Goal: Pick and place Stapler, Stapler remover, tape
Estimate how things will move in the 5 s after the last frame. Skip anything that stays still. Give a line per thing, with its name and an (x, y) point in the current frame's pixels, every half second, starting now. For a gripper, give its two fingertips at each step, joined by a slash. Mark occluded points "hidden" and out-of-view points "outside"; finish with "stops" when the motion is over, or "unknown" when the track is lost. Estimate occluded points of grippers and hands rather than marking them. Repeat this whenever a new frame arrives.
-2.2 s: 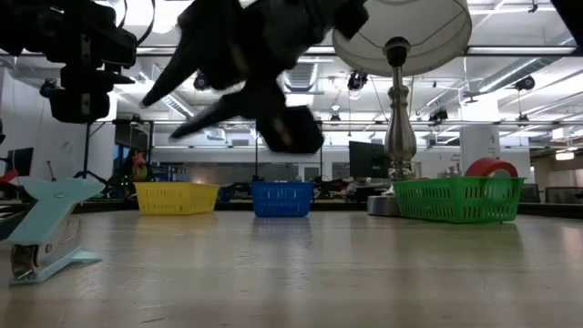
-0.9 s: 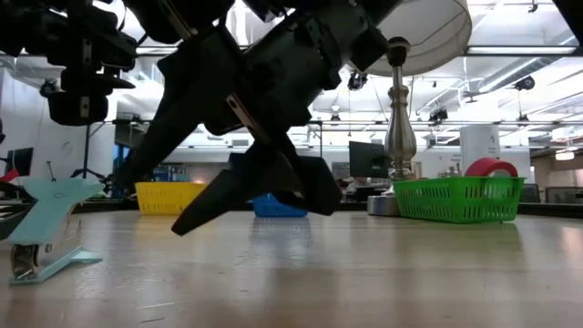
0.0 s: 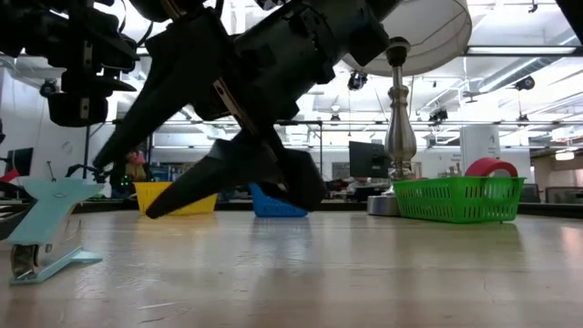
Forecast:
light blue staple remover: (53, 230) (15, 219) hidden hidden hidden hidden hidden hidden hidden (61, 111) hidden
robot's left gripper: (132, 86)/(136, 59) (132, 86)/(135, 59) (119, 81)/(122, 52) outside outside outside outside outside outside outside (139, 93)/(140, 93)
robot's right gripper: (106, 169)/(150, 211) (105, 199)/(148, 239) (53, 168)/(99, 218) (82, 109)/(119, 159) (148, 150)/(182, 190) (158, 160)/(189, 194) (159, 160)/(188, 194) (160, 161)/(188, 193) (160, 161)/(188, 193) (161, 144)/(183, 171) (163, 150)/(181, 170)

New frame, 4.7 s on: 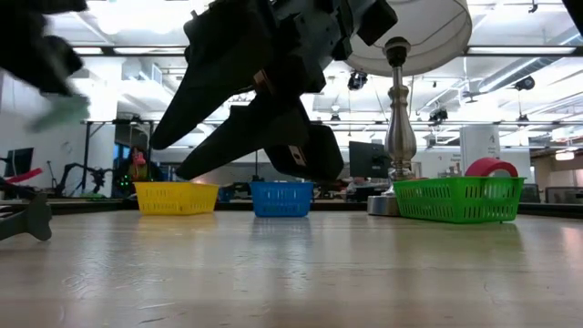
light blue staple remover: (61, 111) hidden (177, 168) hidden hidden hidden hidden hidden hidden hidden hidden
yellow plastic basket: (177, 198) (177, 198) (177, 198) (182, 198) (187, 198) stops
robot's left gripper: (67, 97)/(66, 97) (151, 104)/(152, 104) (174, 142)/(174, 142) (186, 179)/(186, 178) (200, 177)/(204, 175) (188, 158)/(198, 153) (139, 130)/(148, 119) (8, 123)/(19, 105) outside outside outside
robot's right gripper: (163, 147)/(182, 170) (162, 158)/(179, 176) (170, 162)/(180, 173) (177, 166)/(187, 178) (190, 175)/(197, 183) (192, 176)/(198, 184) (208, 182)/(214, 189) (233, 203)/(239, 207) stops

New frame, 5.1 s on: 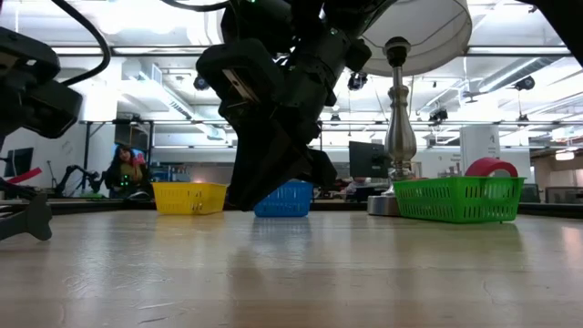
gray staple remover: (24, 220) (73, 200) (122, 180) (174, 158) hidden hidden hidden hidden hidden hidden hidden
robot's left gripper: outside outside (72, 180)/(73, 180) (170, 146)/(171, 146) (169, 162)/(169, 161) (173, 181)/(174, 180) (172, 182)/(181, 176) (191, 126)/(194, 122) (173, 89)/(173, 89) (112, 61)/(110, 59) (123, 39)/(120, 35)
robot's right gripper: (234, 204)/(240, 208) (234, 203)/(239, 207) (234, 202)/(240, 206) (236, 204)/(242, 208) (236, 205)/(242, 209) (236, 205)/(242, 209) (237, 205)/(243, 210) (218, 142)/(219, 143) (195, 124)/(195, 124) (214, 91)/(214, 91) (287, 82)/(287, 82)

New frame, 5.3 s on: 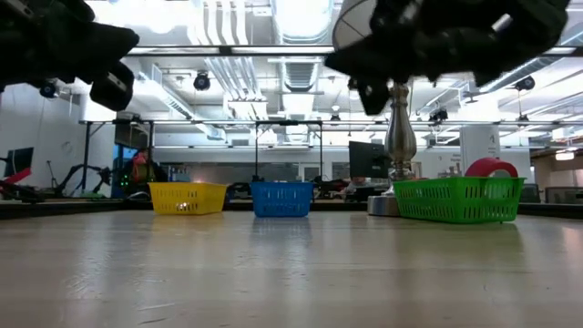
robot's left gripper: (134, 38)/(130, 35) (128, 30)/(125, 27) (127, 49)/(125, 47) (124, 61)/(122, 59) stops
robot's right gripper: (318, 58)/(318, 58) (389, 54)/(389, 54) (436, 74)/(436, 75) (459, 75)/(459, 75) (473, 68)/(473, 68) (475, 76)/(475, 76) stops

